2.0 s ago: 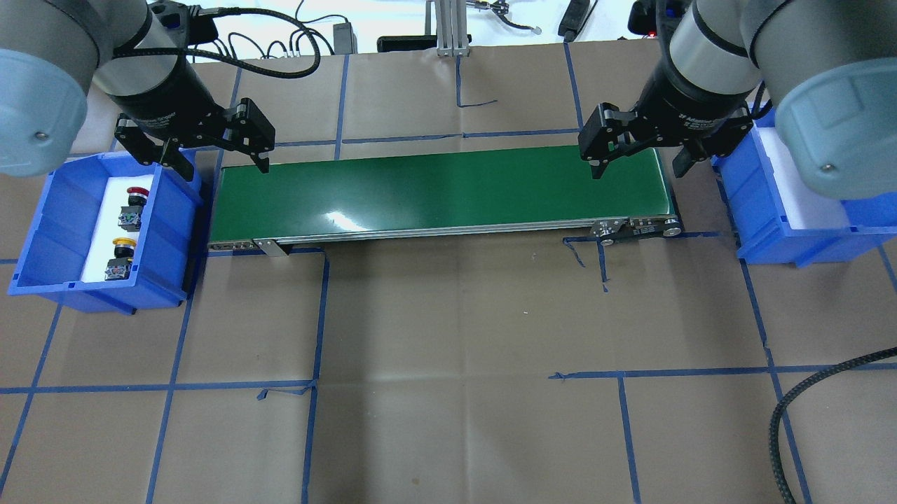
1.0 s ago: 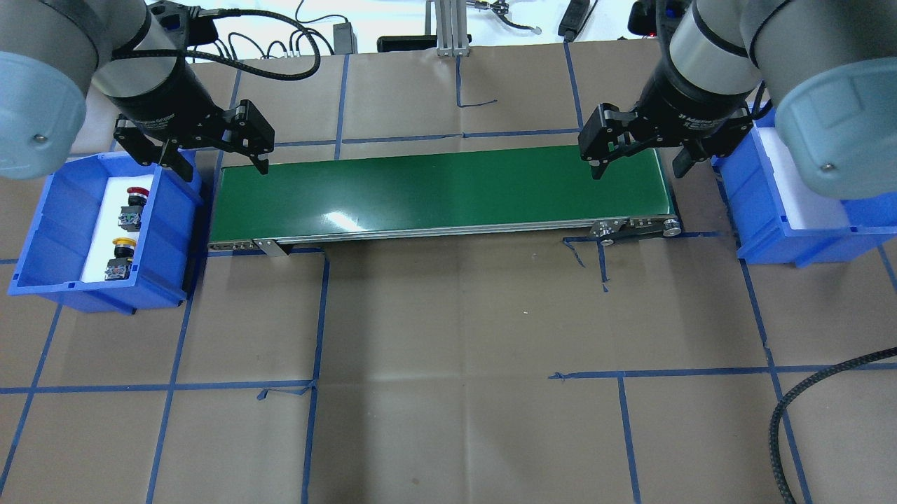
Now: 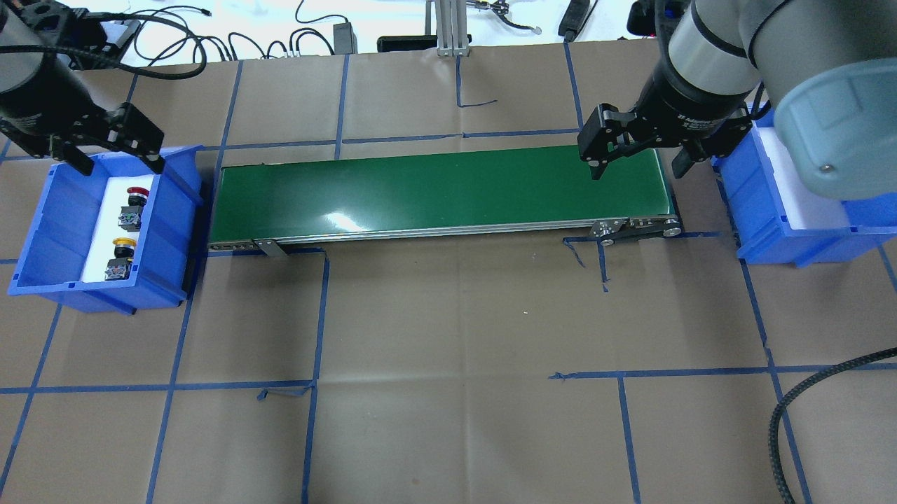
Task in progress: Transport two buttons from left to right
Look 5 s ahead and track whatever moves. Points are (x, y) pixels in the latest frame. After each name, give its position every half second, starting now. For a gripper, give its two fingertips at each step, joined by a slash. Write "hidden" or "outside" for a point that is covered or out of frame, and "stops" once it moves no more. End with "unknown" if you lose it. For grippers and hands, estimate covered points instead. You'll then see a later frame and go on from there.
yellow-capped push button: (121, 258) (121, 258) (121, 258) (121, 258) (121, 258) (121, 258) (120, 257) (118, 256) (85, 228) (32, 189) (83, 161)
robot's left gripper: (92, 170)/(158, 168) outside/(60, 201) (1, 221)/(61, 217) (52, 243)/(105, 240) (90, 258)/(139, 256) (99, 265)/(147, 263) (100, 265)/(146, 263) (110, 262)/(131, 261) (74, 233)/(97, 231) (24, 194)/(49, 192) (75, 160)/(100, 160)

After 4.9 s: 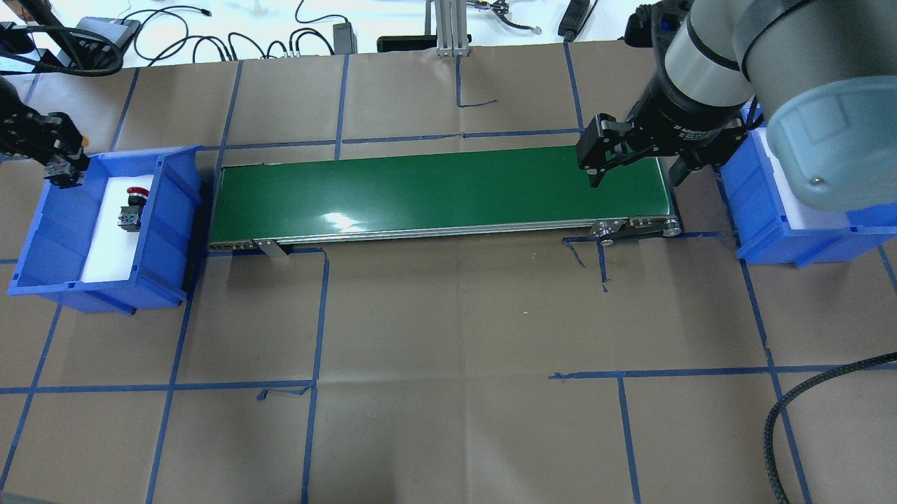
yellow-capped push button: (67, 161) (171, 163) (254, 171) (271, 189) (284, 193) (297, 191) (310, 189) (322, 188) (333, 187) (345, 186) (358, 185)
robot's left gripper: (59, 165)/(84, 165) (176, 155)/(200, 155) (247, 176)/(268, 177) (261, 192)/(283, 193) (244, 174)/(287, 176) (209, 131)/(263, 134) (177, 114)/(234, 117) (90, 124)/(146, 126) (37, 152)/(90, 153) (62, 170)/(112, 171) (97, 185)/(144, 187)

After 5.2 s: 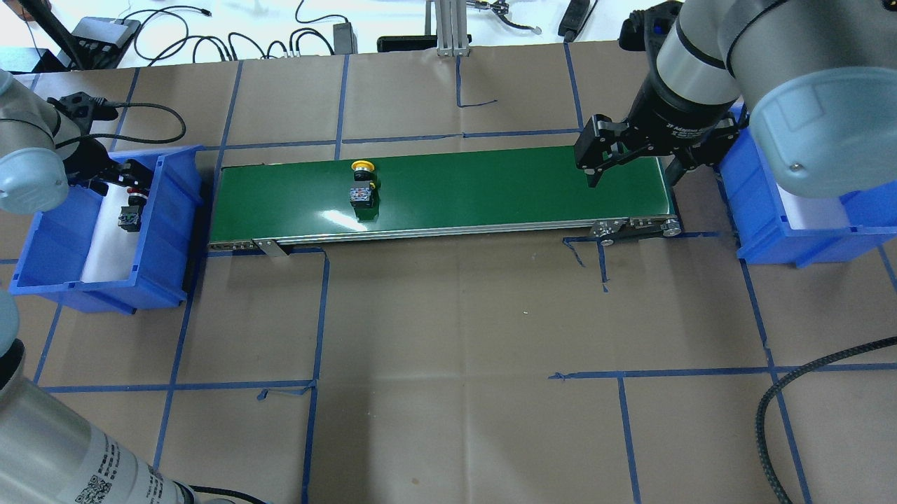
yellow-capped push button: (363, 185) (374, 184) (388, 182) (400, 181) (412, 181) (425, 180) (438, 179) (450, 178) (464, 177) (478, 176) (492, 175)
red-capped push button: (133, 209) (133, 209) (132, 206) (119, 195) (74, 161) (110, 139) (171, 123) (217, 138) (236, 163) (248, 180) (254, 192)
robot's left gripper: (104, 190)/(150, 191) (112, 201)/(157, 201) (124, 205)/(150, 204) (112, 193)/(131, 192) (65, 156)/(87, 155) (69, 133)/(91, 132) (162, 118)/(185, 118) (210, 132)/(233, 133) (229, 160)/(251, 159) (243, 179)/(264, 178) (247, 189)/(267, 189)
robot's right gripper: (593, 180)/(665, 179) (590, 177)/(661, 176) (585, 161)/(653, 161) (580, 155)/(646, 155) (570, 148)/(633, 148) (551, 139)/(610, 141) (547, 136)/(603, 139) (546, 136)/(601, 139) (545, 140)/(599, 143) (544, 142)/(597, 145) (533, 143)/(585, 147)

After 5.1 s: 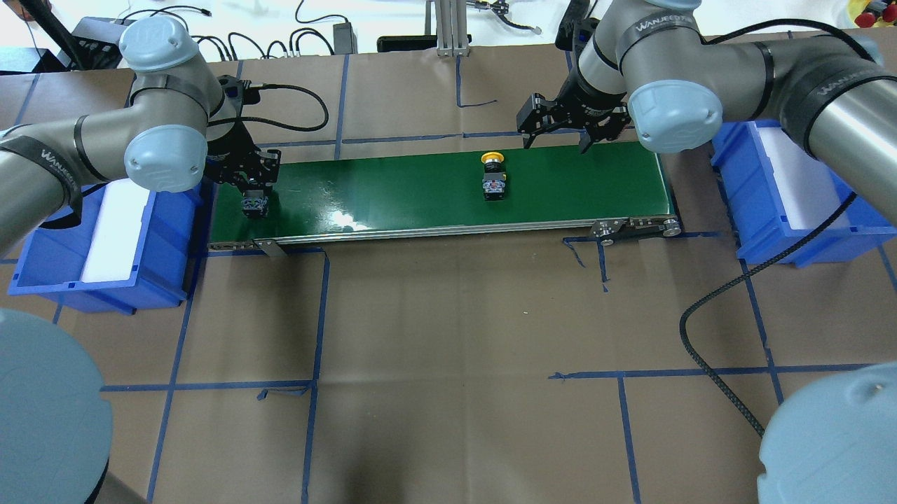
yellow-capped push button: (493, 175) (506, 174) (520, 174) (533, 174) (545, 173) (559, 172) (571, 171) (614, 149) (716, 137) (842, 132) (826, 158)
red-capped push button: (255, 193) (264, 198) (278, 198) (291, 197) (304, 196) (317, 195) (329, 195) (341, 194) (353, 193) (366, 192) (378, 191)
robot's left gripper: (247, 190)/(267, 190) (230, 177)/(264, 176) (190, 147)/(248, 145) (184, 150)/(251, 145) (195, 160)/(262, 153) stops
robot's right gripper: (530, 143)/(581, 148) (519, 152)/(568, 158) (525, 160)/(573, 165) (528, 162)/(577, 168) (536, 164)/(585, 168) (541, 168)/(590, 171) (555, 174)/(590, 175) (592, 158)/(614, 156) (723, 122)/(750, 118) (828, 137)/(855, 131) (828, 174)/(854, 170)

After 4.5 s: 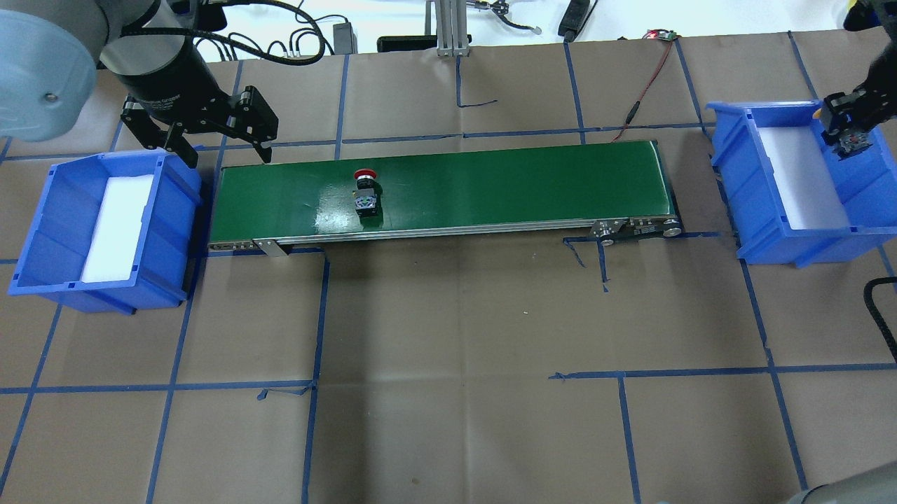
yellow-capped push button: (842, 132) (826, 158) (809, 184) (796, 206) stops
red-capped push button: (366, 192) (378, 191) (390, 191) (402, 190) (413, 189) (427, 188) (439, 187) (452, 187) (465, 186) (478, 185) (490, 184)
robot's right gripper: (828, 137)/(855, 131) (828, 174)/(854, 170) (793, 202)/(816, 199) (784, 211)/(807, 209) (784, 208)/(815, 206) (788, 192)/(837, 188) (810, 139)/(872, 133) (765, 94)/(828, 84) (647, 93)/(711, 84) (588, 117)/(650, 112) (572, 129)/(631, 127)

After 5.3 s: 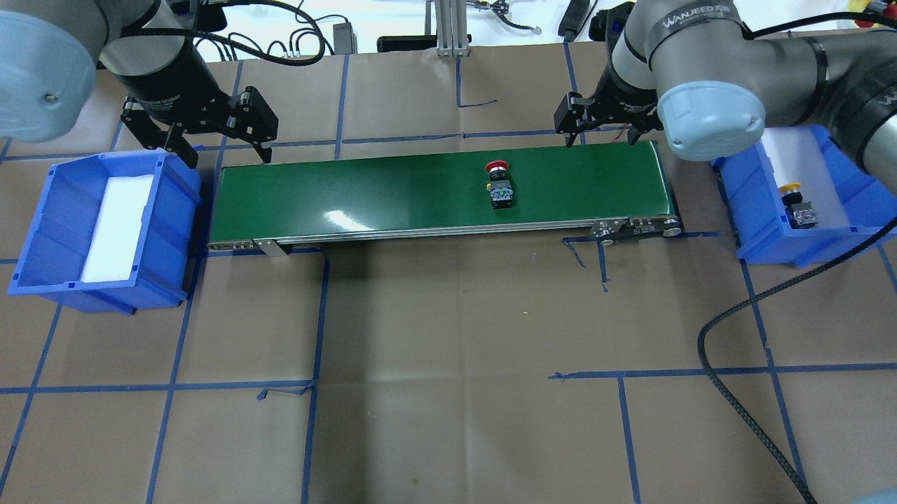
red-capped push button: (499, 183) (512, 183) (525, 182) (538, 181) (552, 181) (563, 180) (593, 169) (670, 142) (801, 111) (826, 108) (803, 129)
robot's right gripper: (571, 140)/(628, 139) (566, 151)/(621, 152) (556, 152)/(609, 156) (550, 155)/(602, 159) (538, 165)/(588, 168) (537, 178)/(585, 181) (563, 175)/(587, 176) (654, 142)/(681, 144) (792, 109)/(821, 107) (806, 113)/(831, 109) (782, 137)/(806, 135)

